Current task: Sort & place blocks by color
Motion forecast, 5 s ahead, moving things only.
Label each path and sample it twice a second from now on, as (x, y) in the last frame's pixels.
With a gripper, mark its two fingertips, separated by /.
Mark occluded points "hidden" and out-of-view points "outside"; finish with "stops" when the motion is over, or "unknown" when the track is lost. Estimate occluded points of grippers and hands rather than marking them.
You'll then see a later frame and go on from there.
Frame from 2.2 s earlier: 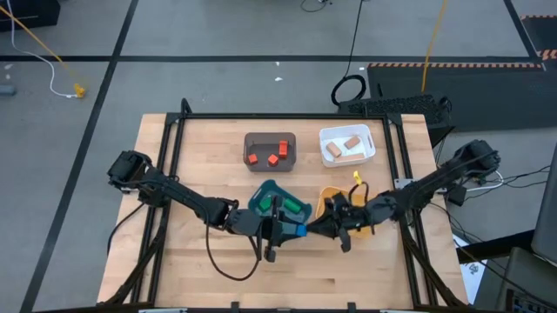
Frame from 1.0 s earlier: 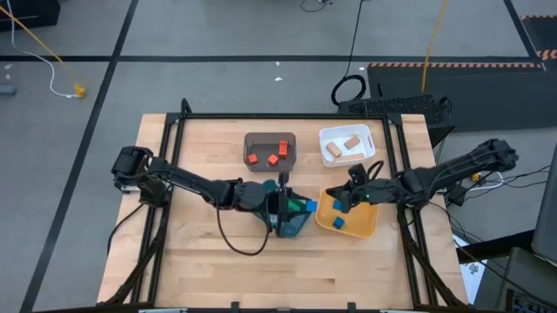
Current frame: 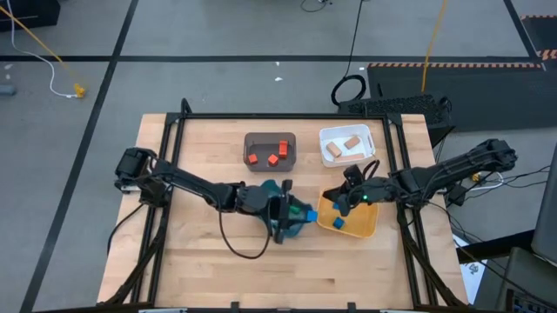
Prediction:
blue cube: (312, 216) (316, 213) (316, 204) (316, 203) (316, 203) (319, 200) (329, 195) (335, 197) (333, 204) (334, 208) (332, 212)
robot's left gripper: (312, 209)/(311, 219) (317, 206)/(316, 216) (319, 197)/(319, 207) (319, 197)/(319, 207) (319, 197)/(319, 207) (319, 200)/(319, 216) (314, 185)/(317, 205) (284, 178)/(287, 196) (250, 169)/(257, 185) (233, 172)/(239, 185) (230, 171)/(236, 184)
robot's right gripper: (323, 194)/(324, 193) (319, 199)/(324, 197) (310, 204)/(315, 201) (310, 205)/(313, 203) (311, 204)/(312, 203) (312, 202)/(313, 200) (324, 194)/(326, 193) (329, 201)/(331, 199) (329, 207)/(330, 204) (329, 210)/(329, 207) (329, 212)/(329, 205)

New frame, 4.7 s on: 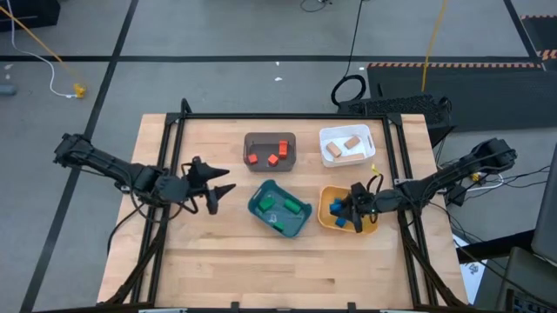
blue cube: (334, 209) (330, 214) (327, 218) stops
robot's left gripper: (230, 171)/(236, 184) (230, 171)/(236, 184) (224, 167)/(229, 181) (231, 178)/(234, 190) (229, 181)/(232, 193) (228, 182)/(231, 194) (228, 182)/(231, 195) (227, 181)/(230, 194) (223, 176)/(226, 188) (216, 169)/(217, 180) (212, 165)/(212, 177)
robot's right gripper: (330, 212)/(330, 208) (329, 212)/(329, 204) (334, 209)/(332, 199) (334, 209)/(332, 198) (334, 209)/(332, 198) (334, 209)/(332, 198) (334, 209)/(332, 198) (337, 208)/(335, 197) (342, 208)/(340, 197) (349, 202)/(346, 192) (350, 202)/(346, 192)

